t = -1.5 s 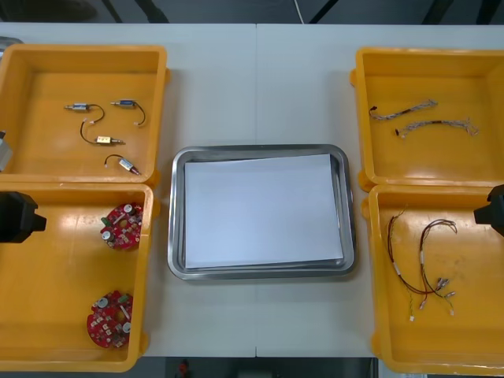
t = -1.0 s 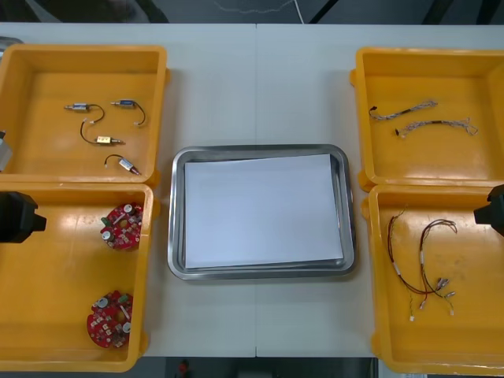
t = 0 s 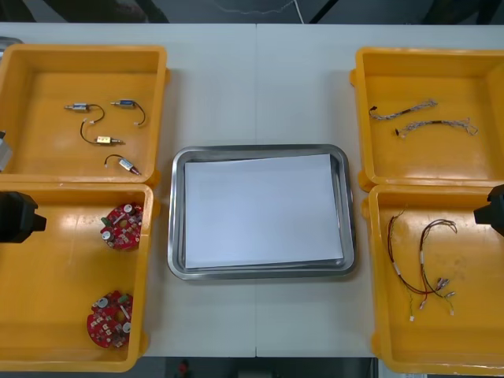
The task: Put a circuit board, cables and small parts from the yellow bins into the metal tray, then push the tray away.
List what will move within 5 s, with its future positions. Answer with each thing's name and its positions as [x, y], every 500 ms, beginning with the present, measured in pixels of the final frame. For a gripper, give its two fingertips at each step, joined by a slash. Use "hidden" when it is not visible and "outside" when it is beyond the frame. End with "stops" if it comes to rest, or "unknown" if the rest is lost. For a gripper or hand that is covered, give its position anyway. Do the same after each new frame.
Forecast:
red, black and yellow cable: [432, 263] [432, 263] [432, 263] [432, 263] [432, 263] [432, 263] [432, 263] [432, 263] [432, 263] [432, 264] [445, 260]
robot's left gripper: [41, 226]/[10, 227] [41, 226]/[10, 227] [41, 226]/[10, 227] [41, 226]/[10, 227] [41, 228]/[10, 229] [45, 242]/[16, 239] [54, 273]/[32, 257] [87, 280]/[71, 259] [100, 293]/[85, 270] [108, 300]/[94, 278] [110, 311]/[97, 289]
robot's right gripper: [476, 218]/outside [476, 218]/outside [476, 218]/outside [476, 218]/outside [476, 218]/outside [479, 249]/outside [458, 250]/[489, 250] [426, 255]/[453, 255] [406, 262]/[430, 262] [415, 264]/[425, 263] [426, 265]/[426, 265]

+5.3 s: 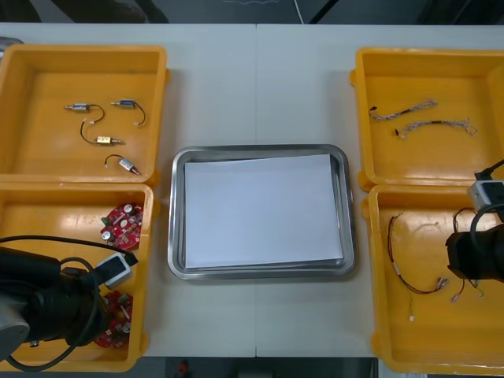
round red circuit board: [111, 319] [111, 315] [109, 306] [107, 296] [105, 291] [105, 291] [105, 291] [105, 291] [105, 292] [101, 292] [94, 285]
red, black and yellow cable: [464, 254] [495, 234] [499, 226] [493, 223] [485, 227] stops
robot's left gripper: [111, 315]/[99, 293] [111, 308]/[104, 295] [112, 301]/[105, 290] [81, 280]/[81, 280] [66, 265]/[66, 265] [74, 275]/[57, 254] [84, 278]/[68, 258] [98, 275]/[83, 255] [106, 284]/[92, 265] [102, 278]/[97, 272] [84, 268]/[79, 262]
robot's right gripper: [457, 255]/[458, 255] [499, 241]/[500, 241] outside [487, 229]/[487, 228] stops

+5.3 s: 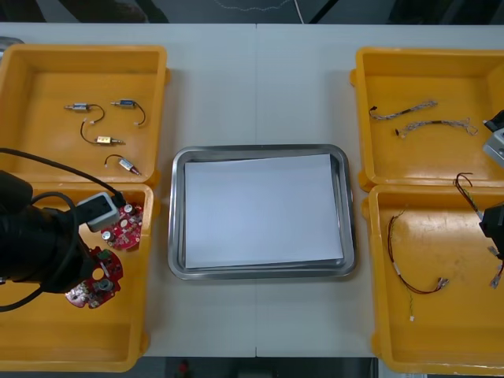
round red circuit board: [94, 278] [150, 250] [199, 234] [208, 239] stops
red, black and yellow cable: [484, 226] [484, 226] [484, 226] [484, 226] [484, 225] hidden hidden hidden hidden hidden [293, 239]
robot's left gripper: [91, 260]/[87, 252] [152, 232]/[149, 224] [199, 218]/[196, 210] [209, 224]/[206, 217] [215, 229]/[204, 208] [190, 210]/[175, 188] [141, 159]/[120, 141] [93, 140]/[67, 131] [69, 119]/[42, 114] [66, 90]/[39, 90] [78, 82]/[57, 95]
robot's right gripper: [483, 228]/[483, 227] [483, 227]/[483, 227] [483, 227]/[484, 227] [483, 227]/[484, 226] [482, 226]/[483, 226] [432, 218]/[432, 218] [355, 219]/[355, 218] [311, 221]/[311, 220] [298, 244]/[298, 244] [295, 250]/[295, 249] [291, 251]/[294, 226]

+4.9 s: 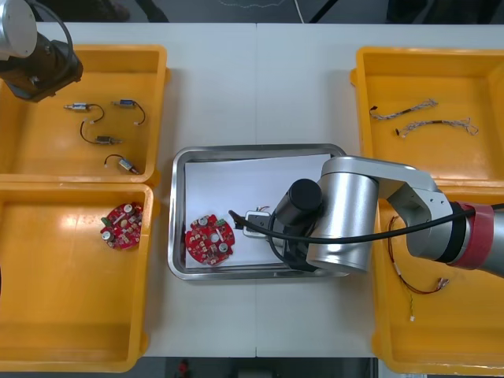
small silver solenoid with wire: [84, 109] [84, 109] [84, 109] [82, 110] [87, 109] [98, 105] [108, 102] [139, 129] [176, 163] [197, 188] [198, 196]
robot's left gripper: [76, 80]/[55, 93] [84, 98]/[65, 112] [92, 100]/[74, 114] [92, 101]/[76, 112] [88, 105]/[83, 109] [79, 101]/[72, 106] [113, 93]/[104, 96] [180, 129]/[170, 129] [208, 167]/[200, 166] [210, 186]/[202, 184] [215, 187]/[191, 183]
robot's right gripper: [292, 252]/[295, 227] [298, 230]/[303, 204] [311, 181]/[323, 151] [374, 148]/[394, 122] [463, 119]/[492, 103] [489, 132]/outside [494, 123]/outside [488, 106]/outside [453, 94]/[477, 107] [440, 97]/[457, 115] [432, 114]/[445, 133]

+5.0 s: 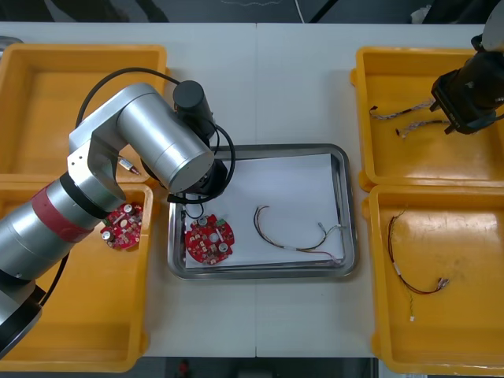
twisted grey cable: [436, 126] [436, 126] [436, 126] [435, 126] [438, 117] [443, 100] [444, 94] [425, 101] [378, 128] [331, 155] hidden
small metal solenoid with wire: hidden [100, 140] [100, 140] [100, 140] [100, 140] [100, 140] [100, 140] [99, 139] [96, 136] [94, 133] [82, 119]
robot's left gripper: [215, 187]/[191, 183] [202, 175]/[177, 173] [164, 122]/[136, 127] [115, 107]/[88, 117] [104, 99]/[86, 117] [106, 118]/[89, 135] [116, 127]/[98, 143] [116, 130]/[99, 145] [115, 134]/[100, 148] [109, 136]/[104, 141] [90, 126]/[84, 130]
robot's right gripper: [432, 114]/[445, 133] [425, 116]/[435, 136] [421, 125]/[429, 145] [424, 131]/[424, 133] [425, 123]/[425, 123] [448, 106]/[448, 107] [454, 84]/[455, 85] [423, 108]/[423, 108] [383, 142]/[383, 142] [332, 166]/[332, 166] [300, 172]/[300, 172]

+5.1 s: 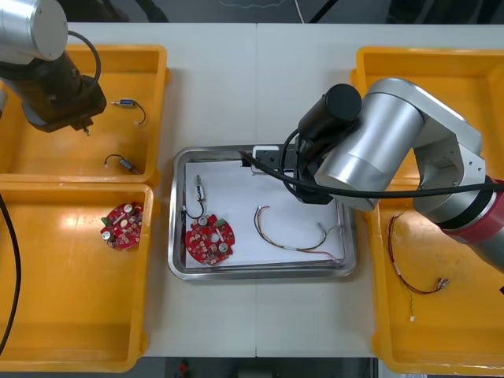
small metal solenoid with wire: [79, 115] [85, 100] [97, 90] [107, 91] [136, 109] [166, 128] hidden hidden hidden [225, 179] [225, 179]
robot's left gripper: [88, 125]/[81, 128] [91, 112]/[83, 113] [106, 96]/[98, 97] [115, 99]/[106, 99] [138, 112]/[130, 112] [190, 149]/[183, 147] [224, 172]/[217, 170] [229, 185]/[223, 183] [237, 189]/[214, 182] [230, 178]/[205, 172] [195, 146]/[166, 143]
robot's right gripper: [301, 172]/[301, 172] [297, 186]/[297, 186] [298, 191]/[299, 175] [307, 200]/[307, 174] [329, 176]/[346, 150] [374, 187]/[402, 178] [458, 205]/[490, 205] [502, 238]/outside [502, 239]/outside [500, 240]/outside [446, 232]/[477, 226]

